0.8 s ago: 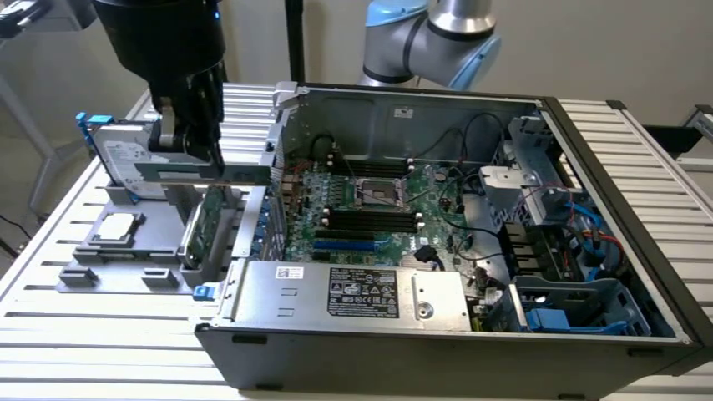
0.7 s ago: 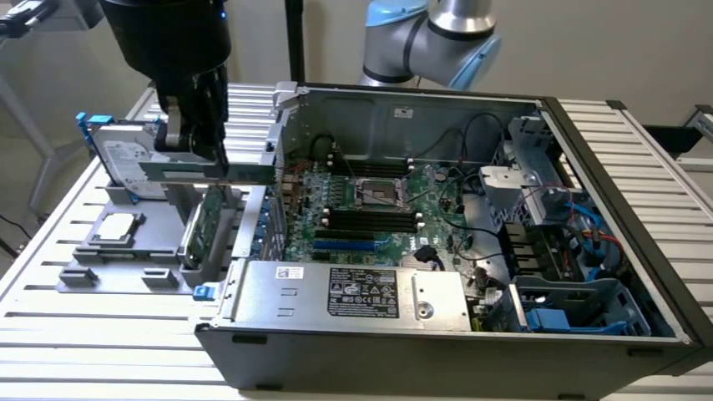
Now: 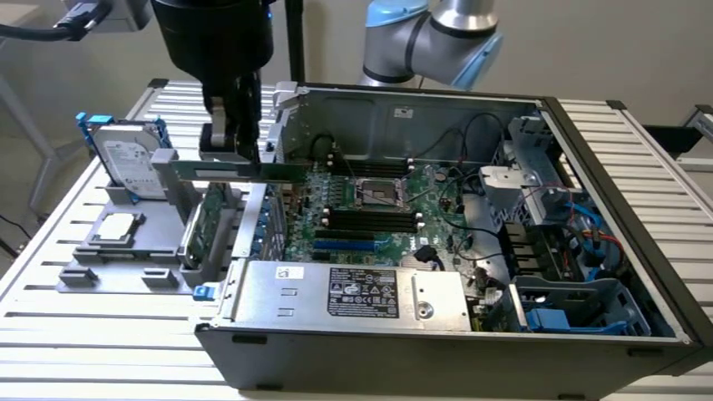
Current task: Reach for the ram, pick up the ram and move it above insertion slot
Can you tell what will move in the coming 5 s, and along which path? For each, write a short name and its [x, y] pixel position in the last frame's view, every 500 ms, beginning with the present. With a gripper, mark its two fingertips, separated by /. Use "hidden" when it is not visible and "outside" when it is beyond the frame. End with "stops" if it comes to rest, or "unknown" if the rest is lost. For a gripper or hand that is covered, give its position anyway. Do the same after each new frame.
green RAM stick: [238, 172] [263, 170] [286, 168] [306, 165] [323, 161] [335, 156] [347, 151] [358, 146] [370, 141] [375, 137] [378, 135]
gripper: [265, 172]/[265, 174] [288, 171]/[288, 173] [310, 170]/[310, 172] [330, 167]/[330, 169] [346, 163]/[346, 165] [360, 159]/[361, 161] [370, 154]/[371, 155] [378, 147]/[379, 149] [386, 142]/[387, 144] [390, 138]/[391, 139] [391, 134]/[392, 135]

